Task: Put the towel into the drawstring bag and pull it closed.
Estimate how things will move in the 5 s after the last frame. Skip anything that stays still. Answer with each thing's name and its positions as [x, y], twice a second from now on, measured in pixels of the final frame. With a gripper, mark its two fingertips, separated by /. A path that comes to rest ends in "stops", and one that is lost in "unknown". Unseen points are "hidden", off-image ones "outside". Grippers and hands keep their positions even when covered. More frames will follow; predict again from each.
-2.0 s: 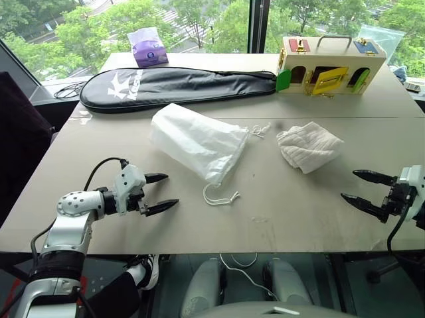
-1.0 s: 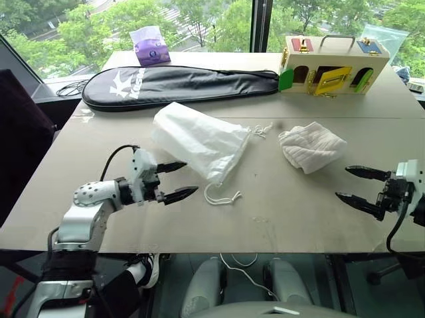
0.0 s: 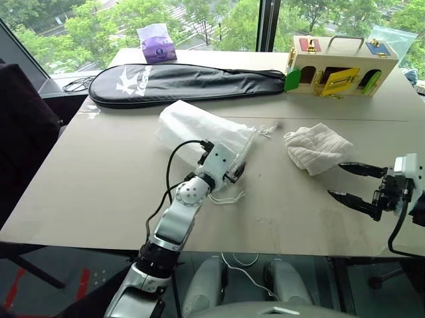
white drawstring bag: [206, 139] [197, 137] [197, 137] [197, 137] [196, 137] [194, 138] [192, 134] [184, 131] [191, 130] [193, 129] [190, 131]
folded off-white towel: [314, 148] [314, 148] [314, 148] [314, 148] [314, 148] [314, 148] [314, 148] [314, 148] [314, 148] [316, 149] [296, 152]
left gripper: [224, 146]/[246, 163] [211, 145]/[235, 164] [209, 145]/[234, 163] [208, 146]/[233, 163] [209, 148]/[230, 162] [211, 151]/[225, 160] [214, 152]/[218, 154] [209, 138]/[211, 140] [196, 117]/[199, 119] [205, 112]/[208, 114] [210, 118]/[212, 120]
right gripper: [338, 165]/[327, 191] [350, 166]/[339, 192] [351, 166]/[340, 192] [352, 167]/[341, 193] [353, 167]/[340, 192] [353, 166]/[339, 191] [353, 166]/[339, 189] [351, 161]/[337, 185] [355, 136]/[336, 153] [325, 142]/[325, 149] [296, 146]/[298, 150]

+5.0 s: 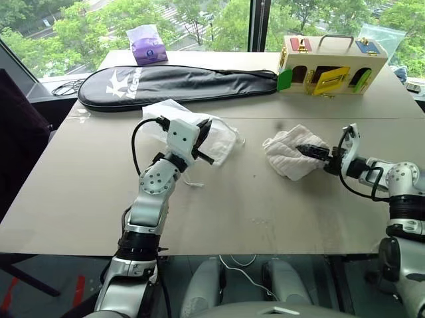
white drawstring bag: [190, 131] [192, 131] [212, 127] [221, 129] [232, 124] [218, 142] [234, 129] [248, 130] stops
folded off-white towel: [296, 152] [290, 150] [256, 144] [239, 178] [247, 134] [230, 147] [243, 129] [248, 133] stops
left gripper: [210, 118]/[212, 120] [211, 112]/[214, 114] [222, 109]/[224, 111] [226, 115]/[228, 117] [231, 131]/[232, 133] [244, 136]/[245, 138] [252, 143]/[252, 146] [248, 115]/[249, 117] [247, 111]/[248, 113] stops
right gripper: [296, 146]/[298, 150] [290, 147]/[293, 150] [260, 143]/[262, 146] [244, 174]/[246, 176] [263, 133]/[261, 136] [239, 146]/[237, 149] [252, 137]/[249, 140] [236, 146]/[232, 149] [301, 160]/[280, 171] [295, 156]/[286, 161] [298, 148]/[296, 151]

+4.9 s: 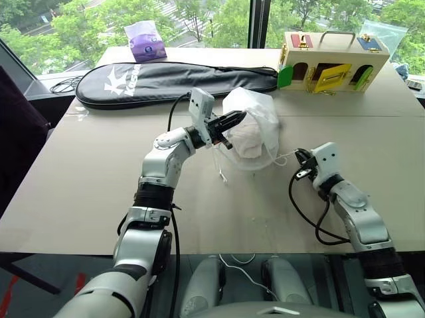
white drawstring bag: [251, 129] [250, 130] [249, 131] [249, 131] [246, 121] [243, 110] [237, 117] [239, 118] [241, 115] [243, 111] [258, 104]
folded off-white towel: [248, 134] [248, 134] [248, 134] [248, 134] [247, 126] [246, 116] [239, 125] [239, 127] [242, 123] [244, 119] [260, 109]
left gripper: [246, 111]/[246, 113] [236, 109]/[250, 121] [203, 125]/[218, 139] [212, 144]/[226, 162] [190, 127]/[199, 138] [161, 101]/[163, 103] [176, 108]/[179, 110] [180, 109]/[182, 111] [177, 108]/[180, 110] [175, 107]/[177, 109] [161, 99]/[163, 101]
right gripper: [298, 149]/[296, 152] [299, 145]/[296, 148] [301, 146]/[298, 148] [302, 147]/[299, 149] [326, 141]/[323, 143] [355, 133]/[353, 135] [322, 153]/[315, 161] [290, 145]/[277, 163] [296, 135]/[285, 148] [309, 127]/[305, 131] [367, 118]/[364, 119]

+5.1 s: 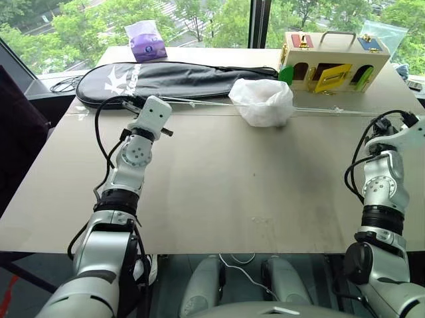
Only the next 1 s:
white drawstring bag: [262, 102] [264, 109] [264, 111]
folded off-white towel: [264, 107] [265, 115] [265, 118]
left gripper: [157, 97]/[160, 99] [153, 108]/[157, 109] [183, 143]/[198, 164]
right gripper: [381, 116]/[378, 117] [373, 105]/[370, 106] [335, 166]/[322, 177]

